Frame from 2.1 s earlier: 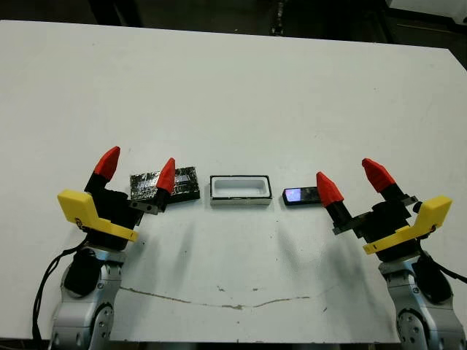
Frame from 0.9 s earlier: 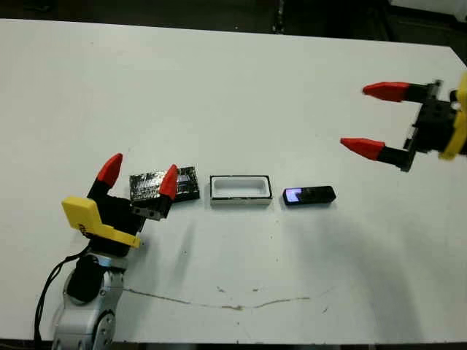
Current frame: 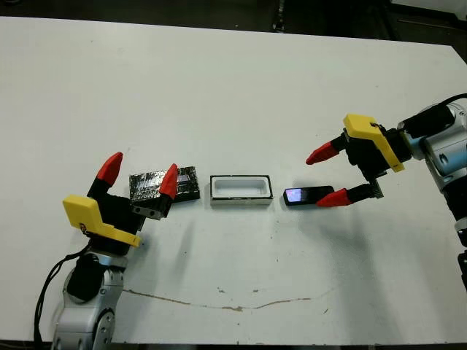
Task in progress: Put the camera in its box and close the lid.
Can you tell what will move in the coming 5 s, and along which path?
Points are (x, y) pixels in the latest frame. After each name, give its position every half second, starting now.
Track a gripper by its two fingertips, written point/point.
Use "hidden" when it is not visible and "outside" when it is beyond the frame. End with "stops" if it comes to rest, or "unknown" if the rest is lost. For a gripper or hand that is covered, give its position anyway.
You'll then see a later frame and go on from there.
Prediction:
small black camera: (309, 195) (309, 195) (309, 195) (309, 200) (312, 183) (299, 148) (260, 152) (242, 166) (238, 175) (240, 180) (242, 184)
right gripper: (316, 203)/(306, 163) (310, 210)/(300, 170) (302, 217)/(297, 182) (297, 213)/(294, 190) (297, 192)/(298, 174) (282, 157)/(284, 138) (243, 161)/(245, 143) (226, 176)/(227, 157) (224, 184)/(224, 166) (226, 189)/(227, 170) (229, 193)/(230, 174)

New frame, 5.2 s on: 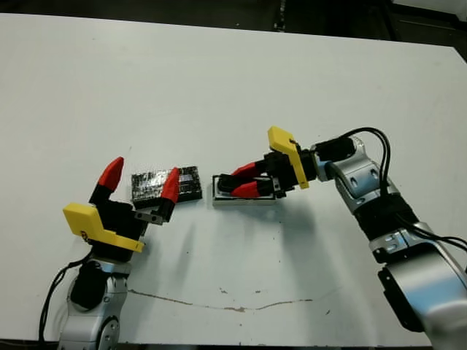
left gripper: (122, 157)/(177, 168) (122, 158)/(177, 168) (122, 158)/(177, 168) (123, 158)/(178, 168) (119, 151)/(175, 166) (130, 117)/(167, 162) (146, 110)/(165, 168) (157, 130)/(169, 183) (169, 150)/(172, 197) (167, 158)/(168, 203) (161, 163)/(163, 207)
right gripper: (230, 194)/(231, 175) (241, 195)/(240, 168) (252, 197)/(250, 160) (266, 191)/(264, 145) (305, 172)/(322, 137) (342, 184)/(362, 172) (354, 195)/(366, 192) (354, 196)/(362, 193) (353, 196)/(358, 194) stops

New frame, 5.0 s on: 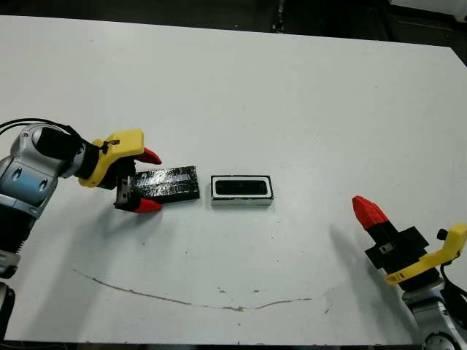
glossy black box lid: (165, 187) (165, 185) (168, 175) (174, 167) (192, 177) (208, 184) (214, 185) (226, 185) (238, 186) (249, 187) (252, 189)
left gripper: (161, 163)/(163, 207) (161, 168)/(163, 201) (162, 162)/(167, 191) (167, 156)/(176, 184) (186, 165)/(193, 192) (202, 171)/(207, 199) (208, 172)/(214, 199) (221, 172)/(228, 202) (233, 173)/(241, 204) (245, 174)/(254, 206) (253, 174)/(259, 207)

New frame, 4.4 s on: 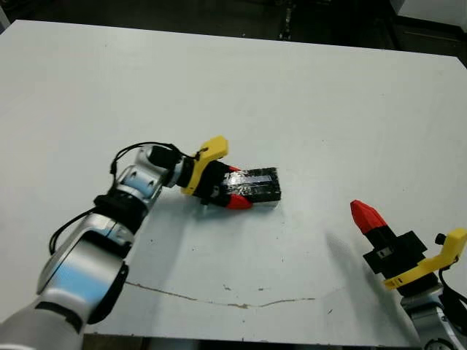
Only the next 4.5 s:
left gripper: (244, 174)/(252, 206) (251, 174)/(258, 207) (248, 173)/(253, 208) (228, 173)/(234, 211) (208, 173)/(215, 213) (146, 150)/(162, 189) (178, 112)/(209, 134) (209, 125)/(233, 139) (234, 153)/(247, 160) (254, 176)/(258, 178)
right gripper: (351, 203)/(355, 201) (351, 204)/(355, 201) (349, 204)/(354, 201) (348, 204)/(352, 201) (346, 204)/(350, 201) (341, 204)/(345, 201) (342, 202)/(346, 200) (341, 203)/(345, 200) stops

